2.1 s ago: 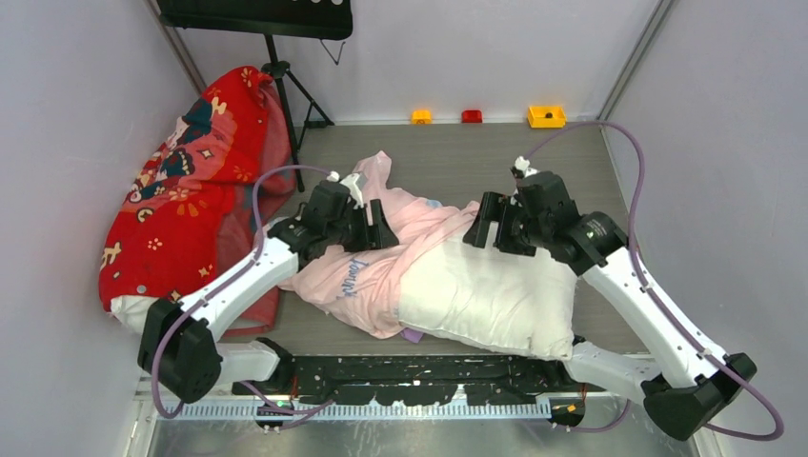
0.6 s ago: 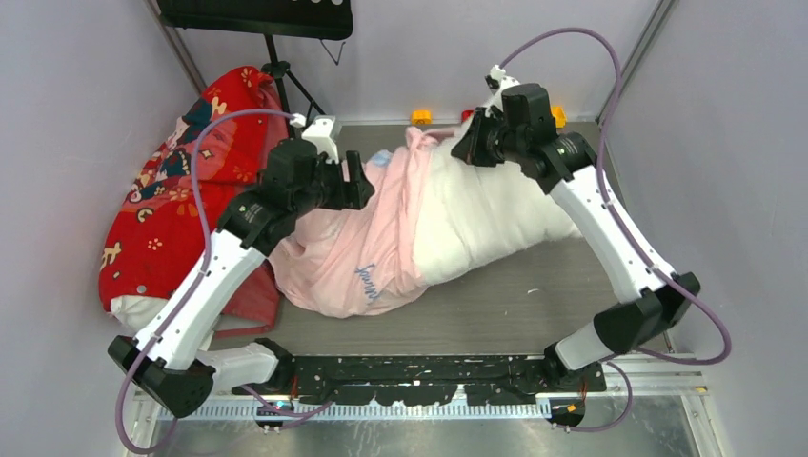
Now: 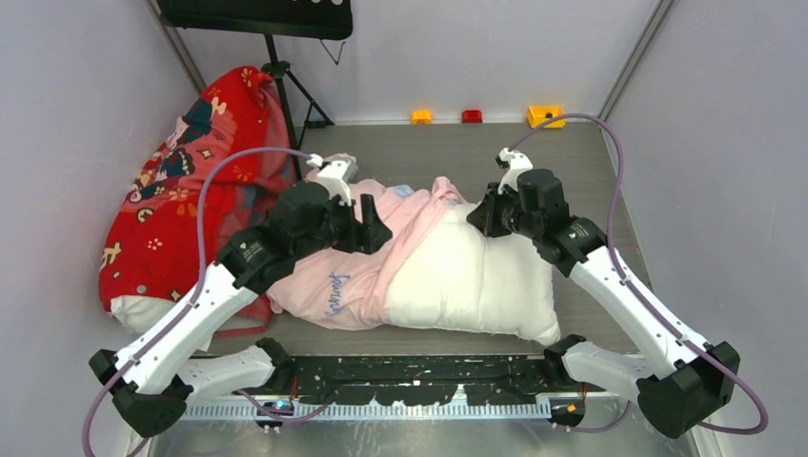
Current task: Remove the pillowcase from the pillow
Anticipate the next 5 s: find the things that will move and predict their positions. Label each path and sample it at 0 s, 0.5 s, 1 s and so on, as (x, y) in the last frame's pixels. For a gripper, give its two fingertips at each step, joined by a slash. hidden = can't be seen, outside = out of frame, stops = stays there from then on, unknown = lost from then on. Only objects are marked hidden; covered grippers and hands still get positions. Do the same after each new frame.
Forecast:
white pillow: (436, 273) (436, 273) (436, 272) (437, 270) (438, 267) (440, 265) (443, 264) (438, 263) (434, 259) (431, 257) (446, 264)
pink pillowcase: (357, 255) (354, 253) (350, 252) (340, 251) (331, 250) (328, 248) (328, 246) (327, 252) (325, 258) (325, 267) (335, 251)
robot's left gripper: (365, 227)/(391, 232) (384, 216)/(414, 226) (403, 212)/(434, 226) (373, 211)/(389, 213) (320, 214)/(322, 213) (324, 208)/(325, 208) (328, 209)/(329, 209) (331, 205)/(332, 205) (331, 205)/(332, 205) (330, 206)/(331, 206) (324, 214)/(325, 213)
robot's right gripper: (470, 218)/(470, 218) (469, 220)/(470, 220) (470, 221)/(470, 221) (473, 222)/(474, 222) (499, 220)/(499, 220) (503, 222)/(503, 222) (503, 221)/(506, 221) (466, 192)/(500, 188) (402, 194)/(431, 187) (383, 225)/(396, 218) (418, 207)/(418, 207)

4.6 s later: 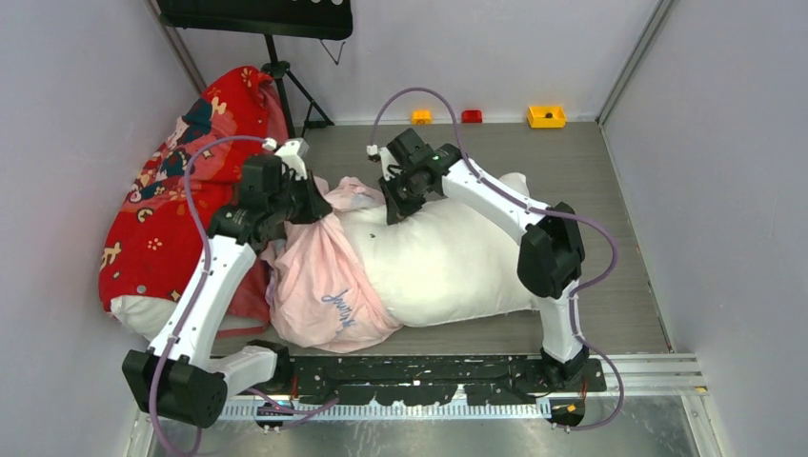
white pillow: (431, 258) (450, 265) (473, 265) (490, 262) (494, 264) (492, 262) (492, 258) (505, 252) (518, 239) (532, 178) (521, 170)
pink pillowcase: (326, 270) (338, 245) (352, 231) (363, 231) (364, 236) (359, 242) (354, 254) (357, 253) (362, 252) (386, 249) (388, 249)
robot's left gripper: (328, 207)/(330, 207) (326, 213)/(327, 212) (334, 210)/(336, 210) (329, 212)/(340, 210) (344, 182)/(382, 193) (383, 176)/(418, 196) (308, 189)/(332, 188) (301, 193)/(321, 189) (302, 213)/(335, 202) (307, 245)/(337, 229) (312, 262)/(337, 245)
robot's right gripper: (392, 223)/(392, 223) (429, 210)/(429, 210) (478, 201)/(479, 201) (494, 204)/(495, 204) (478, 212)/(479, 212) (477, 212)/(478, 212) (488, 214)/(488, 214) (532, 209)/(532, 209) (537, 199)/(538, 199) (541, 123)/(541, 123) (497, 109)/(540, 116)

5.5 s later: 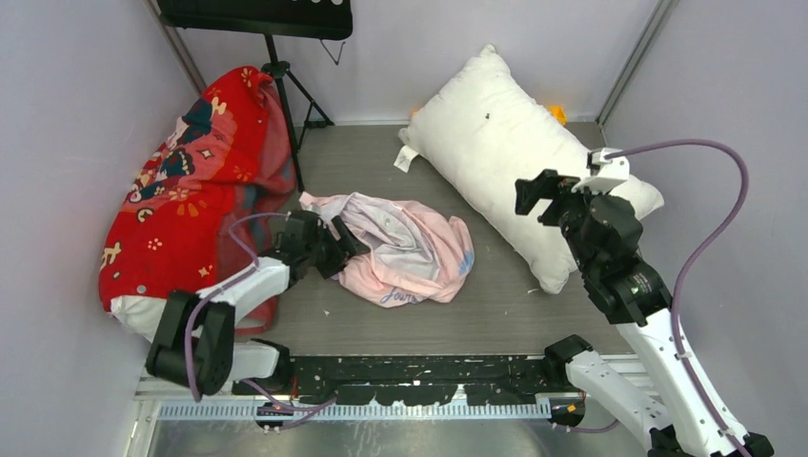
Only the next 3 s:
pink pillowcase: (394, 249) (398, 237) (401, 225) (404, 217) stops
robot's left gripper: (348, 265)/(368, 249) (359, 213)/(383, 205) (297, 217)/(334, 214) (272, 232)/(308, 225) (278, 223)/(311, 221) stops
robot's right gripper: (519, 180)/(559, 184) (512, 220)/(550, 228) (527, 222)/(564, 234) (538, 213)/(574, 226) (543, 201)/(575, 215) stops

